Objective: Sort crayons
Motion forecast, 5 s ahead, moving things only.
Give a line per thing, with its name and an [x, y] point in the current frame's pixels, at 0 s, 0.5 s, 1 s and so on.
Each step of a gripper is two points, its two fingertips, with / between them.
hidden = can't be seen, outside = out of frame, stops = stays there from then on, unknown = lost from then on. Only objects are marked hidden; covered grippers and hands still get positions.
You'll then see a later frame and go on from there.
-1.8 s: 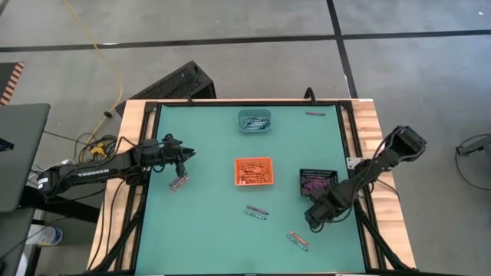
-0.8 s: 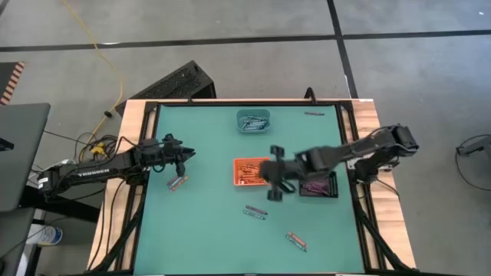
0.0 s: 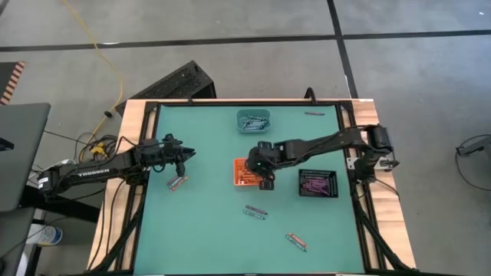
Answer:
teal crayon: [255, 215] [255, 215] [255, 215] [254, 216] [253, 218] [252, 219] [252, 187] [253, 155] [254, 123] stops
robot's right gripper: [255, 172]/[255, 168] [261, 195]/[262, 191] [255, 220]/[256, 217] [250, 217]/[251, 213] [252, 218]/[253, 215] [250, 218]/[250, 217] [244, 158]/[244, 158] [252, 124]/[252, 124] [255, 119]/[255, 119] [253, 117]/[254, 114] [280, 115]/[280, 112]

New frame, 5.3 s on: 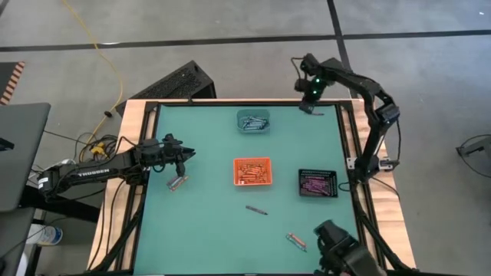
purple crayon: [315, 113] [315, 113] [315, 113] [315, 114] [315, 115] hidden hidden hidden hidden hidden [314, 186]
robot's right gripper: [303, 109]/[304, 106] [309, 110]/[309, 107] [307, 114]/[307, 111] [309, 119]/[309, 116] [306, 116]/[306, 116] [288, 122]/[288, 122] [298, 166]/[298, 166] [312, 183]/[312, 183] [314, 186]/[315, 183] [288, 210]/[290, 208] [272, 225]/[273, 223]

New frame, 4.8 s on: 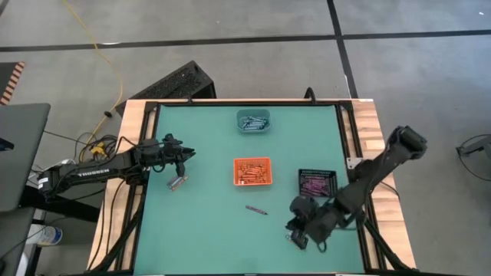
purple crayon: [257, 210] [257, 210] [257, 210] [257, 210] [257, 210] [257, 210] [284, 201] [311, 192] [312, 190] [314, 189] [315, 188]
robot's right gripper: [286, 227]/[287, 224] [259, 217]/[260, 215] [256, 212]/[257, 210] [256, 213]/[257, 210] [257, 213]/[258, 209] [259, 211]/[260, 209] [277, 199]/[277, 199] [321, 183]/[321, 183] [323, 181]/[324, 178] [303, 191]/[304, 187] [256, 218]/[256, 214]

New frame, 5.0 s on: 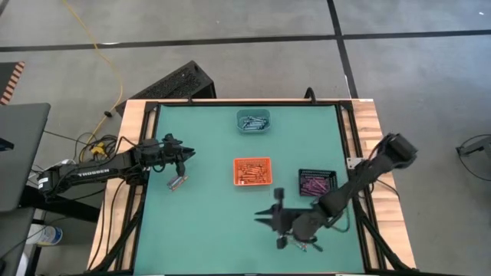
robot's left gripper: [195, 150]/[196, 153] [198, 159]/[198, 160] [180, 172]/[181, 173] [177, 177]/[180, 180] [180, 177]/[182, 181] [184, 176]/[186, 180] [184, 178]/[186, 181] [185, 176]/[187, 180] [182, 176]/[185, 180] stops
robot's right gripper: [256, 218]/[256, 214] [241, 221]/[240, 218] stops

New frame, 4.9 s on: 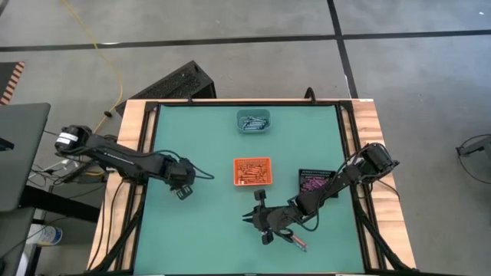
orange crayon: [181, 186] hidden [190, 194] [196, 205] [198, 212] [203, 212] stops
robot's left gripper: [183, 179]/[184, 181] [185, 181]/[186, 184] [190, 180]/[191, 182] [192, 201]/[193, 204] [190, 198]/[190, 201] [199, 195]/[199, 195] [240, 140]/[240, 140] [254, 124]/[254, 124] [255, 117]/[256, 121] [220, 134]/[221, 139] [207, 190]/[207, 197]
robot's right gripper: [243, 219]/[243, 217] [243, 220]/[243, 217] [244, 220]/[243, 217] [244, 220]/[243, 217] [243, 220]/[243, 217] [243, 220]/[243, 217] [244, 220]/[243, 217] [250, 217]/[250, 214] [254, 206]/[254, 203] [268, 201]/[268, 198] [268, 196]/[268, 193]

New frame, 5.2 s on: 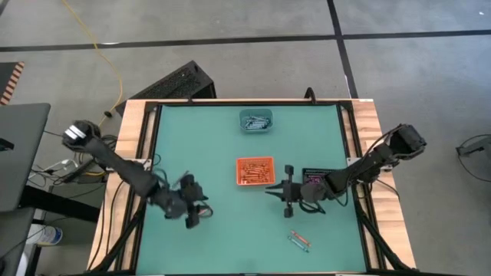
orange crayon: [203, 212] [215, 201] [227, 191] [239, 181] [252, 171] stops
teal crayon: [298, 244] [298, 244] [298, 244] [298, 244] [298, 244] hidden hidden hidden hidden hidden [257, 165]
robot's left gripper: [209, 199]/[210, 207] [207, 208]/[208, 215] [207, 210]/[207, 211] [242, 180]/[242, 180] [258, 171]/[258, 171] [259, 166]/[258, 171] [229, 149]/[230, 158] [222, 150]/[223, 158] [222, 150]/[223, 158] [221, 151]/[223, 159] [220, 166]/[220, 174]
robot's right gripper: [266, 192]/[266, 189] [266, 192]/[266, 189] [266, 192]/[266, 189] [266, 192]/[266, 190] [277, 215]/[277, 213] [290, 243]/[290, 242] [297, 255]/[298, 253] [298, 250]/[299, 247] [296, 246]/[298, 244] [287, 237]/[287, 237] [257, 164]/[257, 164]

